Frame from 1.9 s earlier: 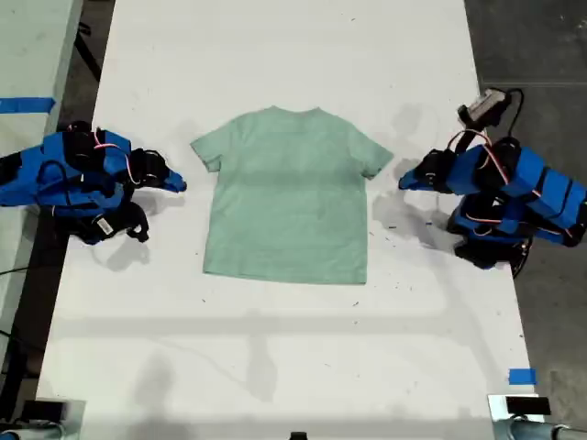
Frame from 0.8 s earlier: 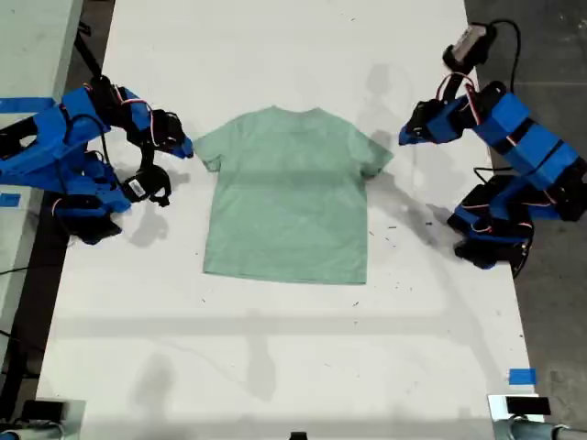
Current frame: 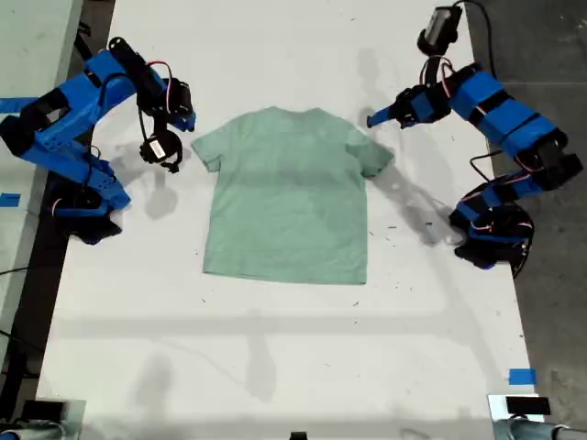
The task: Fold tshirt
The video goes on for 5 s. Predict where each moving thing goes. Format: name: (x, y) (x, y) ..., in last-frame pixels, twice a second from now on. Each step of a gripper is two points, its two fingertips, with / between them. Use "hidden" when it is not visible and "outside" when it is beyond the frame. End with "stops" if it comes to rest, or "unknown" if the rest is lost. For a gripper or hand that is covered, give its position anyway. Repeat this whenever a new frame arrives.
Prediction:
left gripper: (190, 130)/(194, 128) (190, 133)/(194, 132) (189, 133)/(193, 132) (189, 133)/(193, 132) (189, 133)/(193, 132) (188, 134)/(192, 133) (186, 133)/(200, 133) (192, 126)/(229, 126) (206, 136)/(235, 139) (212, 133)/(226, 134) (229, 130)/(235, 129)
right gripper: (401, 126)/(368, 123) (391, 150)/(365, 147) (378, 157)/(373, 154) (380, 147)/(376, 145) (339, 137)/(334, 135) (307, 161)/(286, 159) (324, 150)/(295, 148) (348, 149)/(322, 147) (361, 150)/(338, 148) (366, 153)/(343, 150) (370, 156)/(348, 153)

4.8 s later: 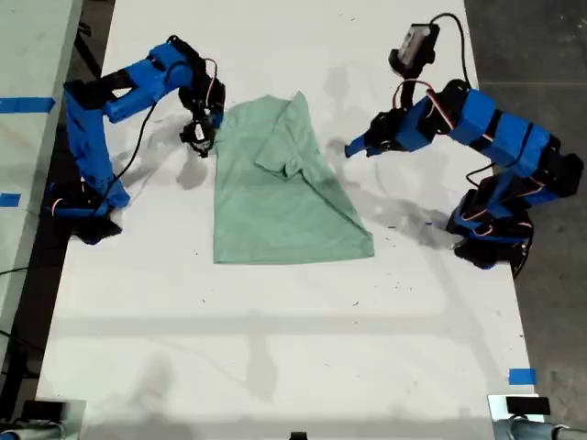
green t-shirt: (279, 186) (286, 190) (288, 191) (288, 191) (288, 191) (289, 191) (297, 193) (298, 193) (291, 192) (285, 191) (283, 191)
left gripper: (214, 127)/(218, 126) (264, 136)/(273, 134) (276, 148)/(307, 151) (234, 140)/(263, 146) (217, 188)/(227, 190) (218, 189)/(226, 191) (219, 189)/(225, 190) (219, 189)/(226, 190) (219, 189)/(225, 190) (218, 189)/(225, 191) (219, 194)/(230, 198)
right gripper: (369, 155)/(346, 152) (374, 158)/(352, 155) (381, 164)/(359, 160) (384, 179)/(359, 177) (377, 212)/(351, 215) (372, 227)/(353, 229) (369, 225)/(364, 224) (363, 220)/(356, 218) (343, 224)/(326, 224) (323, 229)/(296, 230) (324, 226)/(293, 227)

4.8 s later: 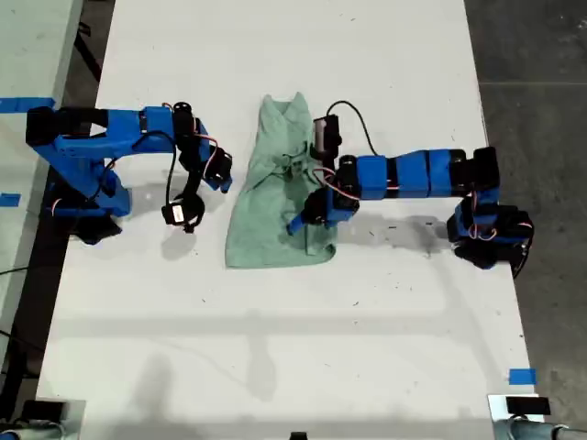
left gripper: (217, 189)/(226, 192) (221, 200)/(235, 204) (225, 211)/(245, 216) (227, 207)/(231, 209) (260, 200)/(265, 202) (262, 200)/(279, 205) (247, 192)/(275, 199) (208, 198)/(231, 203) (191, 212)/(204, 215) (204, 211)/(213, 214) (216, 213)/(225, 216)
right gripper: (318, 228)/(288, 230) (331, 223)/(298, 225) (343, 218)/(307, 219) (344, 219)/(309, 220) (349, 220)/(315, 221) (353, 220)/(319, 221) (356, 220)/(322, 221) (368, 222)/(347, 221) (382, 225)/(374, 223) (385, 228)/(379, 226) (387, 229)/(381, 227)

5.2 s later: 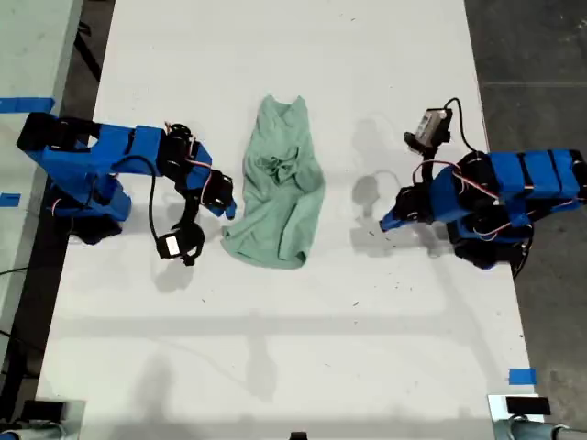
green t-shirt: (280, 188) (280, 188) (281, 187) (280, 186) (279, 184) (279, 184) (279, 184) (279, 184) (280, 192) (281, 200) (283, 207)
left gripper: (221, 215)/(232, 218) (226, 226)/(246, 229) (241, 237)/(249, 240) (244, 235)/(264, 241) (247, 233)/(278, 241) (211, 217)/(249, 223) (210, 214)/(248, 221) (226, 224)/(252, 230) (233, 234)/(252, 239) (240, 245)/(252, 248) (247, 256)/(252, 257)
right gripper: (386, 229)/(381, 227) (384, 228)/(379, 226) (383, 228)/(378, 226) (383, 229)/(377, 226) (382, 229)/(376, 226) (371, 231)/(364, 228) (326, 230)/(312, 230) (310, 237)/(283, 241) (310, 247)/(290, 249) (311, 258)/(298, 257) (311, 268)/(306, 265)

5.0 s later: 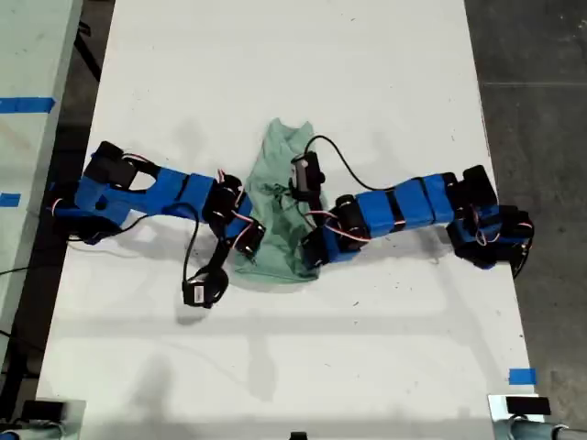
green t-shirt: (283, 207) (285, 196) (292, 154) (296, 148) stops
left gripper: (247, 256)/(252, 257) (250, 217)/(255, 218) (255, 134)/(264, 137) (241, 126)/(269, 131) (214, 130)/(241, 136) (181, 194)/(185, 193) (182, 201)/(187, 198) (188, 200)/(193, 197) stops
right gripper: (311, 268)/(306, 265) (311, 224)/(306, 222) (324, 136)/(315, 133) (344, 134)/(316, 134) (373, 154)/(350, 154) (388, 206)/(383, 203) (393, 222)/(388, 219) (389, 218)/(384, 215) stops

